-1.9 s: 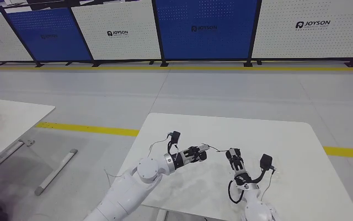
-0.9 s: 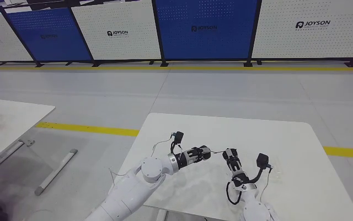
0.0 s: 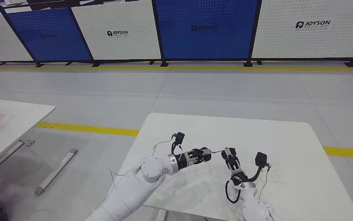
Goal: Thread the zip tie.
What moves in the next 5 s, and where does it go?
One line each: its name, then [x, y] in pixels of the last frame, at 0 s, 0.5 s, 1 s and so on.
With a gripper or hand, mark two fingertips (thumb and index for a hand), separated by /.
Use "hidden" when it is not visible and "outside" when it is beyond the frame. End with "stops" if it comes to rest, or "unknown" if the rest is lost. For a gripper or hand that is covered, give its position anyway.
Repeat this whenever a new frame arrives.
black zip tie: [218, 151] [218, 151] [218, 151] [218, 151] [216, 148] [210, 141] [207, 137] [206, 137] [207, 138] [209, 140] [214, 144]
robot's left gripper: [211, 151]/[211, 150] [211, 150]/[211, 150] [211, 151]/[212, 148] [211, 150]/[211, 149] [208, 147]/[209, 147] [204, 143]/[204, 143] [200, 139]/[200, 138] [201, 140]/[201, 139] [201, 141]/[201, 141] [204, 143]/[204, 143] [208, 147]/[209, 146]
robot's right gripper: [225, 147]/[225, 148] [225, 147]/[225, 147] [225, 148]/[225, 148] [225, 148]/[225, 148] [223, 144]/[227, 152] [225, 145]/[229, 157] [219, 152]/[236, 156] [218, 154]/[238, 154] [225, 159]/[248, 156] [215, 164]/[240, 154] [207, 166]/[232, 153]

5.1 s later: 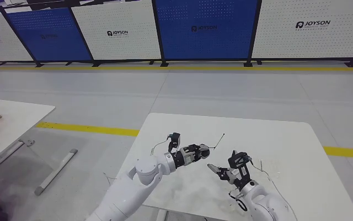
black zip tie: [215, 144] [217, 146] [218, 147] [220, 149] [220, 149] [220, 149] [220, 148] [219, 147] [220, 148] [221, 149] [217, 149]
robot's right gripper: [207, 166]/[232, 152] [210, 160]/[232, 150] [210, 154]/[220, 150] [211, 154]/[219, 149] [214, 151]/[215, 151] [214, 152]/[214, 152] [214, 152]/[214, 152] [213, 154]/[221, 150] [214, 153]/[220, 150] [213, 153]/[219, 149] [215, 151]/[216, 151]

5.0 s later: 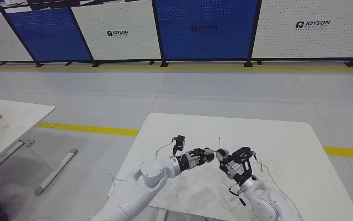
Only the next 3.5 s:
black zip tie: [217, 149] [217, 148] [217, 147] [214, 146] [212, 145] [211, 145] [210, 145] [205, 144]
robot's left gripper: [214, 151]/[214, 150] [214, 149]/[214, 149] [213, 148]/[213, 147] [211, 144]/[211, 144] [210, 143]/[210, 142] [210, 143]/[210, 143] [206, 141]/[206, 140] [203, 142]/[203, 141]
robot's right gripper: [215, 151]/[216, 151] [214, 151]/[215, 151] [214, 152]/[215, 152] [215, 153]/[215, 153] [215, 154]/[216, 154] [215, 154]/[216, 154] [216, 154]/[233, 147] [264, 155]/[285, 152]

